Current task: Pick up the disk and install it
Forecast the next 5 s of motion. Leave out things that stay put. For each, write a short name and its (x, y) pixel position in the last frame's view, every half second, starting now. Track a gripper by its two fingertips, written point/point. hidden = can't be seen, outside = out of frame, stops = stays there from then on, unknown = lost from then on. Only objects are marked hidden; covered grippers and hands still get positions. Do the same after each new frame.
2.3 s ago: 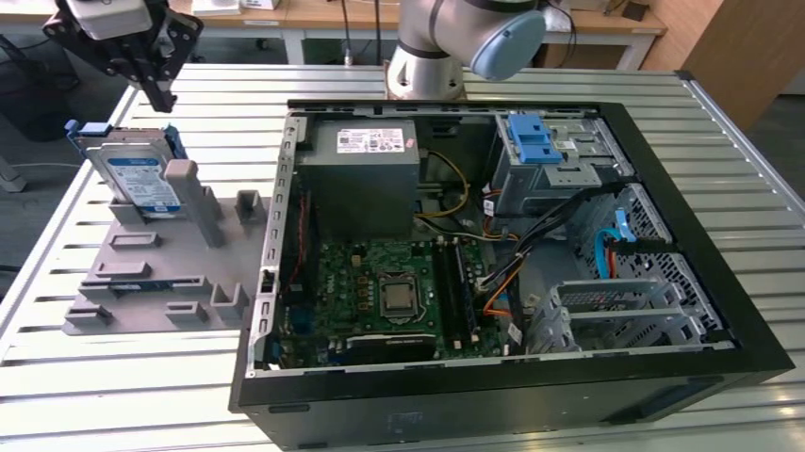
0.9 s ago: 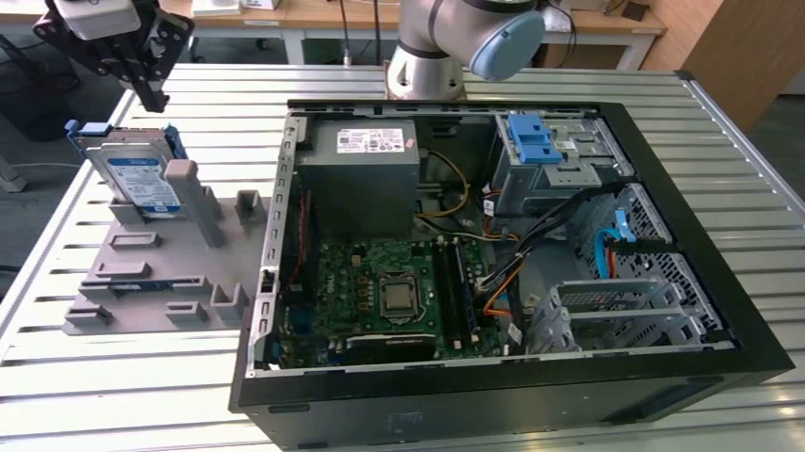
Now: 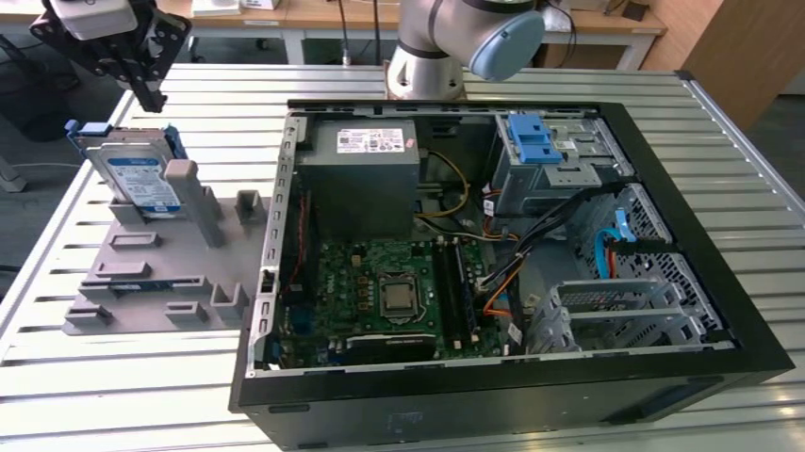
black two-finger gripper: (151, 109)/(160, 109) (149, 110)/(158, 110) (147, 110)/(156, 110) (145, 110)/(154, 110) (141, 111)/(149, 111) (134, 111)/(143, 111) (127, 112)/(136, 112) (121, 112)/(130, 112) (116, 112)/(125, 112) (110, 113)/(119, 113) (104, 113)/(113, 113)

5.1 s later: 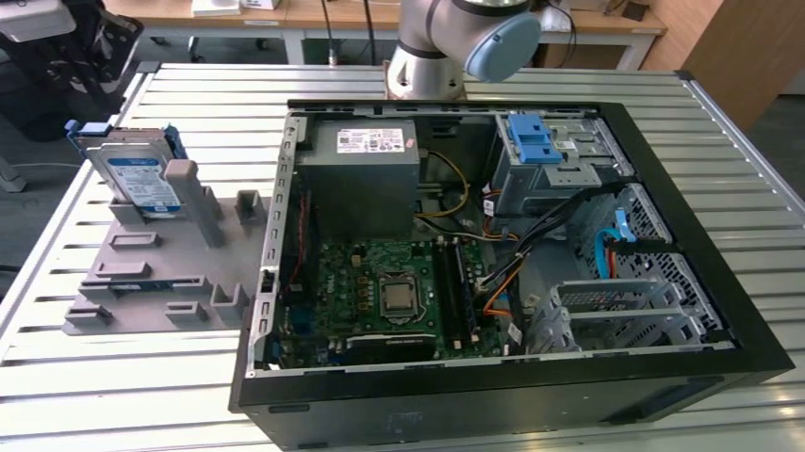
black two-finger gripper: (103, 113)/(112, 113) (96, 113)/(104, 113) (85, 114)/(94, 114) (79, 115)/(87, 115) stops

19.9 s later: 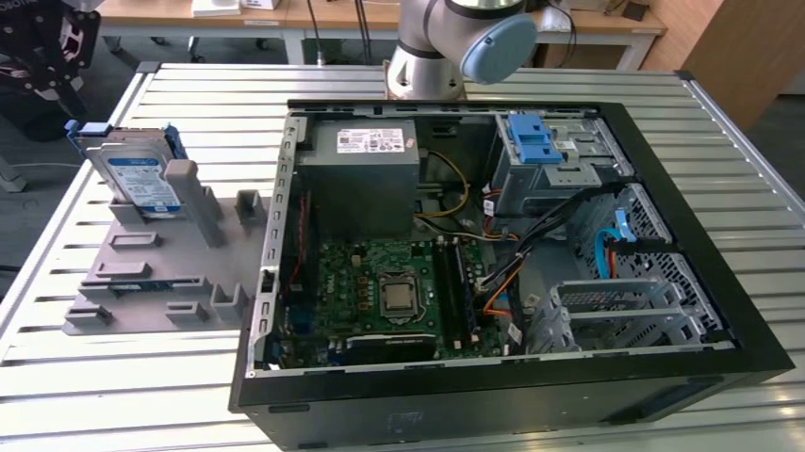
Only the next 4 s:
black two-finger gripper: (78, 118)/(84, 114) (79, 118)/(84, 114) (79, 118)/(84, 114) (79, 118)/(84, 114) (79, 118)/(84, 114) (79, 119)/(85, 114) (78, 121)/(86, 112) (72, 128)/(93, 106) (67, 133)/(97, 102)

